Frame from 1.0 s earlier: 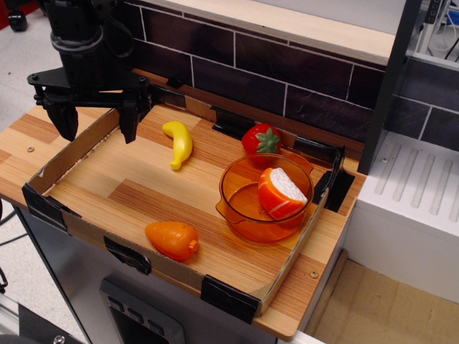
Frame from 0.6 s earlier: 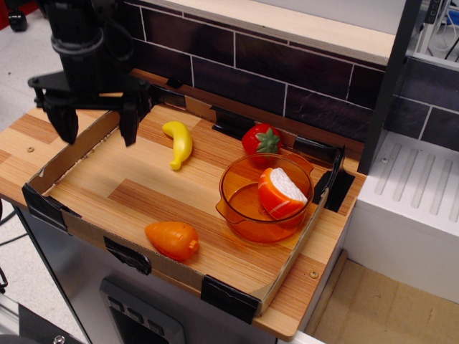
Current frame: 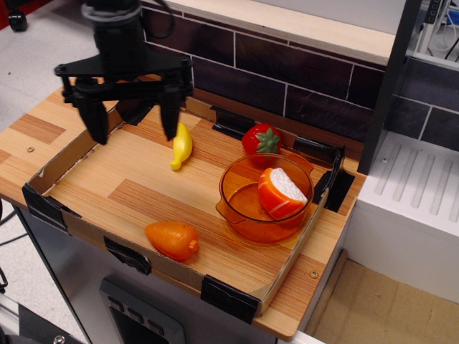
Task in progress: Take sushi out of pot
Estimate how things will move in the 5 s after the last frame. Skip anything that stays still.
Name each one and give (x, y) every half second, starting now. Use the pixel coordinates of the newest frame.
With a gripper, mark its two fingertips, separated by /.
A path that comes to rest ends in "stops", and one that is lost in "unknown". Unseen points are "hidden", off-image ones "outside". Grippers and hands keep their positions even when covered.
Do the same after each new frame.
salmon sushi toy: (281, 193) (281, 193) (281, 193) (281, 193) (281, 193) (280, 194) (276, 196) (280, 189) (290, 133) (219, 117) (157, 141)
black robot gripper: (102, 143)/(171, 139) (189, 172)/(260, 158) (236, 189)/(301, 166) (244, 192)/(303, 168) (252, 195)/(306, 171) (247, 210)/(298, 188) (245, 215)/(296, 193) (256, 204)/(294, 187) (261, 147)/(303, 129) (189, 128)/(234, 109) (131, 151)/(173, 133)

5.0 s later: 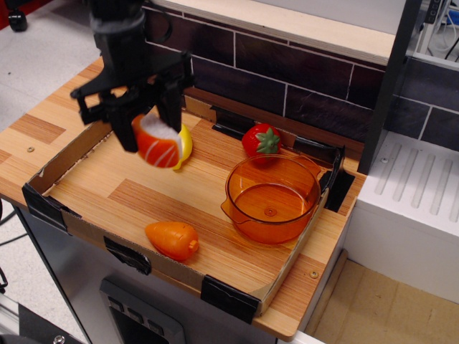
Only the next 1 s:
salmon sushi toy: (157, 141) (167, 169) (178, 197)
black robot gripper: (131, 151)/(173, 133) (143, 180)/(181, 161) (155, 209)/(189, 188)

